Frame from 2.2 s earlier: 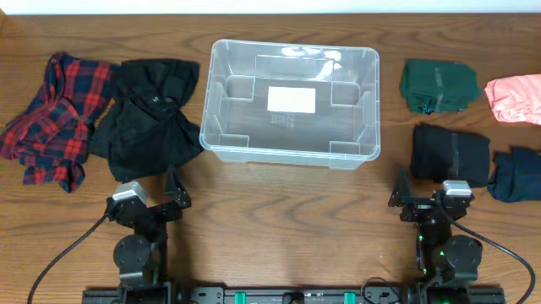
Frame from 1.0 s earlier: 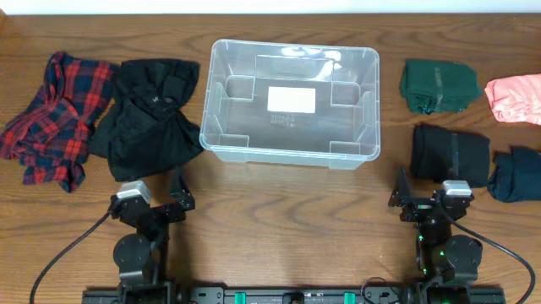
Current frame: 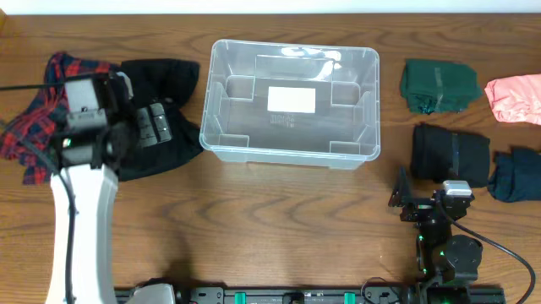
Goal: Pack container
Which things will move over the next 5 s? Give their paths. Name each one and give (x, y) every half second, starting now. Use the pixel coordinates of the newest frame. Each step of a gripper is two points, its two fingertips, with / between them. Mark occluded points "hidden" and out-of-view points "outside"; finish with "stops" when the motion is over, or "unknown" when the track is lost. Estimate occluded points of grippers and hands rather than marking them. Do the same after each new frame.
loose black garment: (148, 118) (148, 118) (148, 117) (148, 114) (147, 110) (148, 84) (201, 66) (285, 96) (296, 105) (296, 108) (296, 111)
robot's left gripper: (117, 128)/(164, 118) (139, 130)/(181, 124) (141, 135)/(179, 128) (150, 136)/(177, 131) (160, 134)/(164, 133) (119, 80)/(125, 79) (194, 61)/(199, 63) (267, 85)/(270, 89) (282, 84)/(284, 88) (277, 72)/(292, 104) (265, 51)/(291, 83)

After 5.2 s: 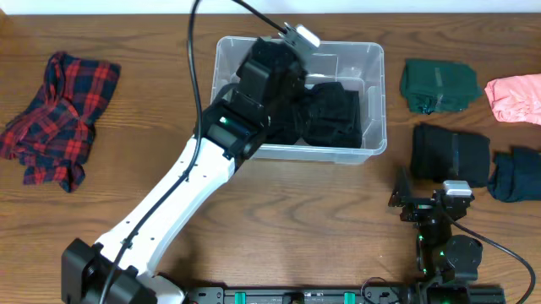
red plaid shirt: (59, 120) (59, 120) (59, 120) (59, 120) (59, 120) (59, 120) (59, 120) (57, 119) (49, 121) (61, 114) (101, 63)
robot's left gripper: (272, 40)/(295, 58) (284, 77)/(286, 78) (285, 114)/(286, 115) (277, 93)/(292, 103) (147, 55)/(197, 68) (78, 95)/(124, 100) (75, 98)/(116, 107) (48, 111)/(89, 116) (50, 114)/(70, 115) (82, 108)/(84, 109) (86, 57)/(88, 57)

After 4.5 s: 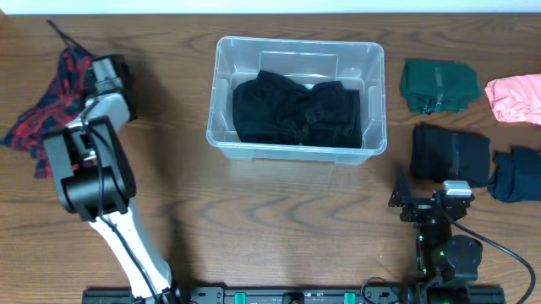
red plaid shirt: (61, 114) (101, 63) (218, 30) (258, 67) (290, 97) (291, 99) stops
robot's left gripper: (82, 108)/(84, 109) (86, 57)/(88, 57) (204, 28)/(206, 29) (281, 66)/(281, 67) (299, 76)/(309, 104) (304, 71)/(324, 89) (303, 84)/(304, 85) (287, 111)/(288, 111) (288, 106)/(289, 107) (260, 77)/(270, 80) (84, 91)/(133, 78)

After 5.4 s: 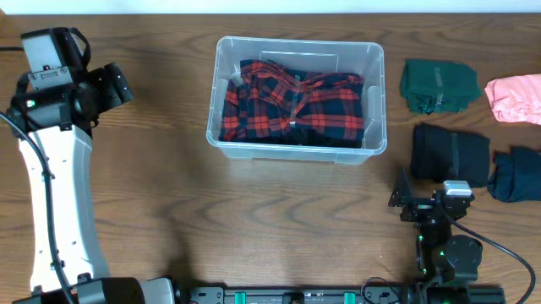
folded green garment: (439, 85) (439, 85) (439, 85) (439, 85) (439, 85) (438, 85) (440, 74) (444, 56) (447, 37) (368, 55) (288, 72)
robot's right gripper: (401, 168)/(448, 170) (420, 157)/(471, 162) (446, 93)/(502, 105) (429, 58)/(477, 69) (444, 86)/(473, 112) (437, 88)/(454, 120) (445, 92)/(446, 94) (442, 75)/(443, 76) (451, 32)/(452, 33) (285, 56)/(286, 55) (253, 83)/(253, 83)

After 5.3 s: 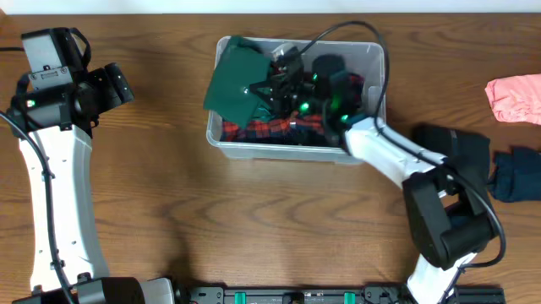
folded green garment: (240, 83) (256, 70) (250, 75) stops
robot's right gripper: (254, 87)/(255, 86) (280, 67)/(280, 66) (263, 78)/(264, 77) (253, 73)/(267, 51) (241, 89)/(265, 68) (246, 95)/(272, 76) (253, 79)/(286, 57) (342, 38)/(387, 33) (473, 60)/(503, 91) (515, 101)/(531, 136) (530, 106)/outside

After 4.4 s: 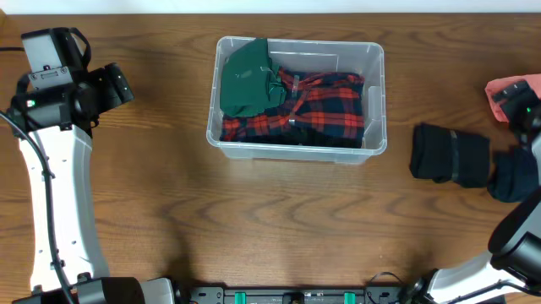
pink garment: (517, 99) (517, 99) (517, 99) (517, 99) (517, 99) (516, 96) (464, 75) (399, 49) (347, 33) (342, 51) (326, 55)
robot's right gripper: (509, 92)/(527, 127) (533, 104)/outside (523, 106)/(539, 140) (523, 101)/(539, 136) (522, 98)/(539, 130) (526, 109)/(526, 109) (533, 78)/(533, 79) (443, 21)/(443, 21) (343, 34)/(343, 34) (322, 59)/(323, 59) (301, 70)/(321, 78)

